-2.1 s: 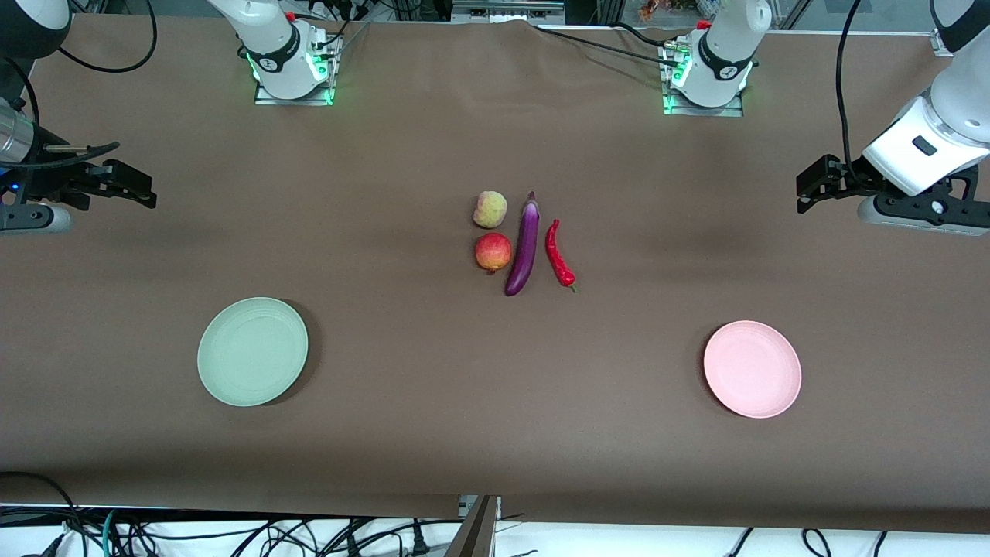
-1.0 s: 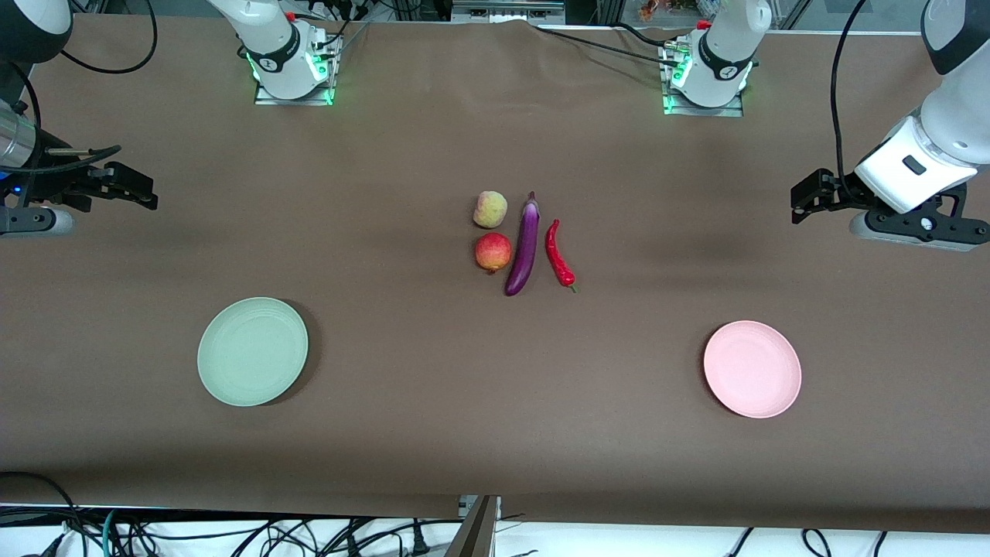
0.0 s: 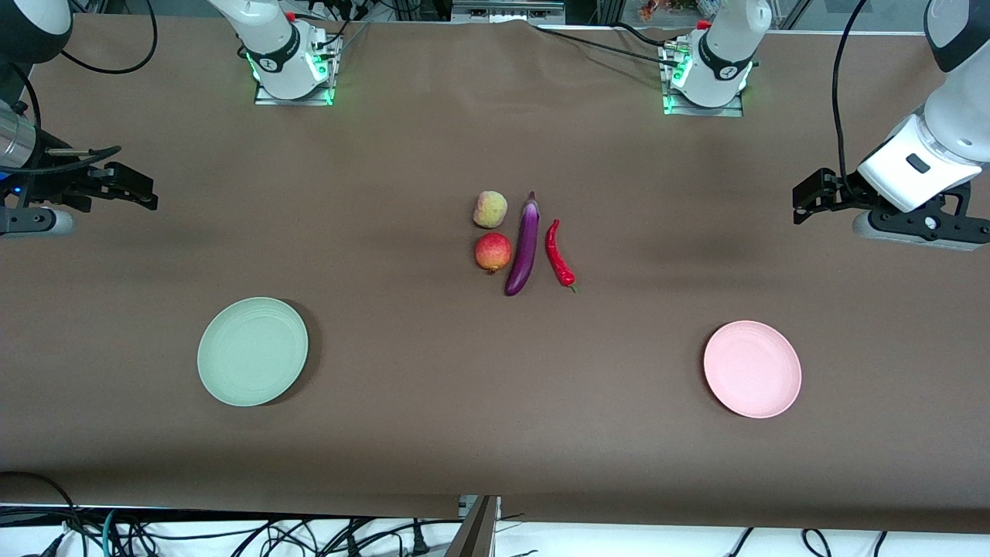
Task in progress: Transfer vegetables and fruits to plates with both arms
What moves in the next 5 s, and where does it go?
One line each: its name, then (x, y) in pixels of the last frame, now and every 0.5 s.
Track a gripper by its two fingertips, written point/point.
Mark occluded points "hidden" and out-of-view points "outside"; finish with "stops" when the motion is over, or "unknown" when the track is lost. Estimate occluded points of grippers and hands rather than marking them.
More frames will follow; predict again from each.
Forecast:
red chili pepper: (558, 257) (558, 257) (558, 257) (558, 257) (558, 257) (558, 257) (558, 257) (558, 257) (579, 261) hidden hidden
robot's left gripper: (797, 218)/(861, 227) (798, 218)/(861, 227) (791, 219)/(855, 228) (731, 221)/(789, 226) (630, 266)/(677, 260) (564, 274)/(604, 266) (540, 266)/(578, 257) (551, 271)/(574, 267) (563, 279)/(574, 276) (633, 309)/(647, 309) (705, 338)/(719, 343)
robot's right gripper: (91, 207)/(152, 205) (93, 209)/(154, 207) (111, 225)/(170, 223) (141, 233)/(198, 227) (221, 245)/(275, 243) (319, 256)/(367, 252) (395, 245)/(438, 242) (448, 227)/(490, 225) (466, 222)/(505, 219) stops

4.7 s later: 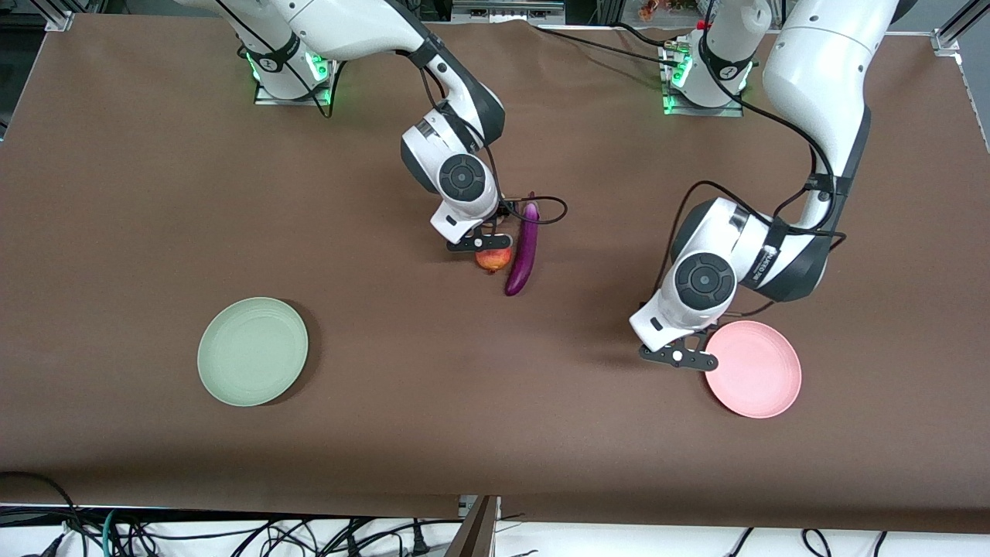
yellow-pink peach: hidden (490, 209) (490, 209) hidden hidden (413, 231) (331, 272) (231, 330) (220, 353) (217, 361) (227, 372)
robot's left gripper: (667, 323)/(681, 325) (728, 353)/(739, 361) (733, 358)/(756, 379) (707, 333)/(743, 366) (692, 316)/(727, 349) (681, 289)/(717, 324) (675, 273)/(715, 304) (711, 283)/(757, 303) (608, 256)/(652, 276) (547, 232)/(586, 251) (515, 228)/(551, 246)
robot's right gripper: (463, 217)/(502, 214) (465, 215)/(504, 213) (470, 215)/(509, 213) (473, 208)/(512, 206) (473, 205)/(505, 204) (452, 219)/(485, 219) (287, 279)/(322, 279) (213, 342)/(246, 337) (210, 350)/(243, 344) (202, 350)/(240, 344) (184, 369)/(228, 361)

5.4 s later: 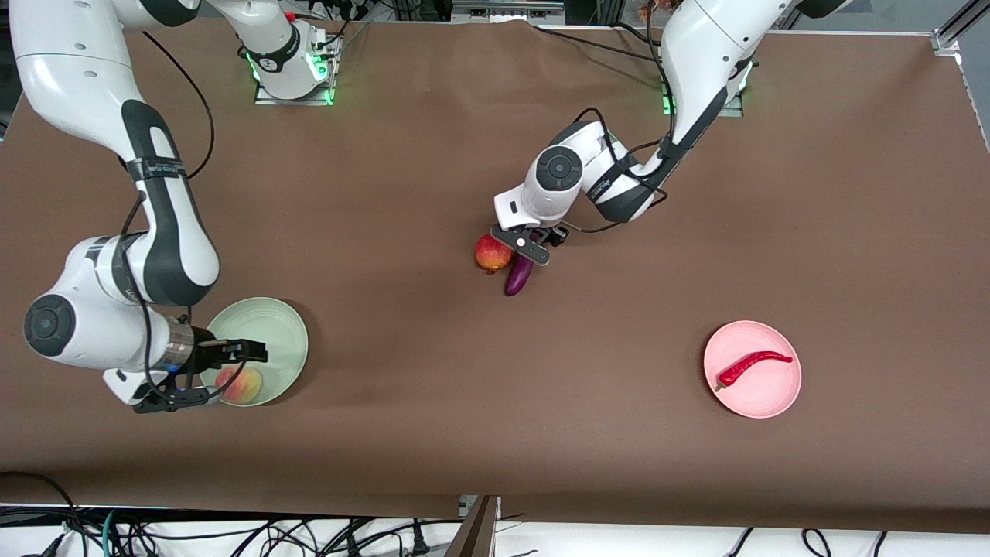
red pomegranate: (493, 252) (493, 252) (493, 252) (493, 252) (493, 252) (493, 252) (471, 264) (440, 280) (403, 297) (292, 326) (267, 340)
purple eggplant: (524, 246) (529, 254) (561, 275) (643, 311) (732, 348) (772, 367) (772, 370) (768, 370) stops
robot's left gripper: (517, 225)/(543, 240) (527, 235)/(540, 242) (554, 254)/(566, 259) (640, 282)/(653, 287) (755, 320)/(768, 327) (784, 347)/(797, 354) (754, 341)/(770, 350) (759, 336)/(803, 357) (808, 329)/(863, 348) (823, 290)/(886, 308) (844, 246)/(910, 257)
robot's right gripper: (221, 364)/(263, 358) (291, 335)/(331, 338) (377, 290)/(418, 288) (433, 266)/(475, 265) (474, 246)/(515, 244) (469, 251)/(509, 249) (470, 255)/(509, 253) (475, 258)/(508, 256) (387, 304)/(423, 303) (266, 332)/(304, 329) (245, 349)/(282, 344)

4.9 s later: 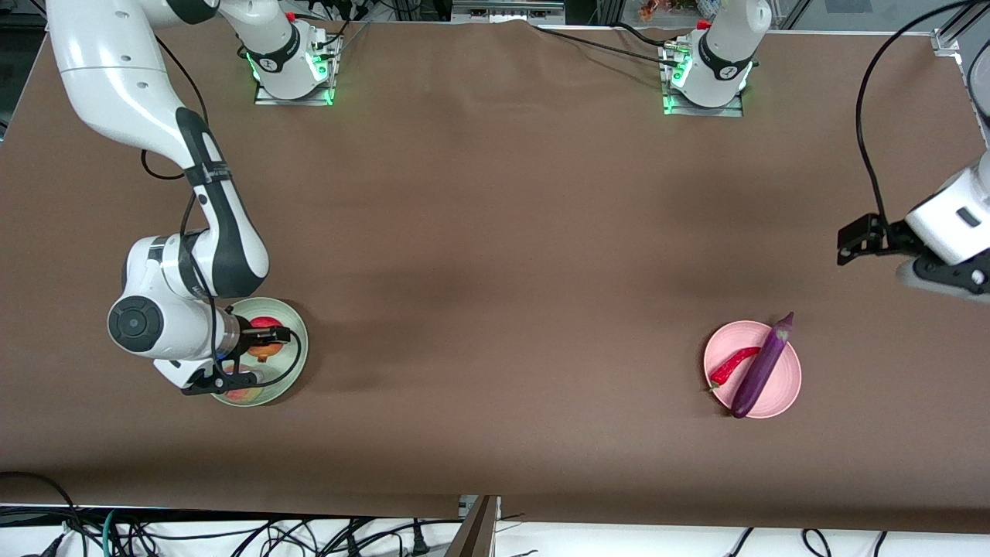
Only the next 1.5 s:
robot's left gripper: (842, 259)/(908, 273) (823, 212)/(887, 216) (809, 201)/(871, 205) (813, 201)/(874, 204)
robot's right gripper: (244, 344)/(281, 340) (242, 354)/(285, 349) (180, 335)/(231, 330) (116, 268)/(177, 264)

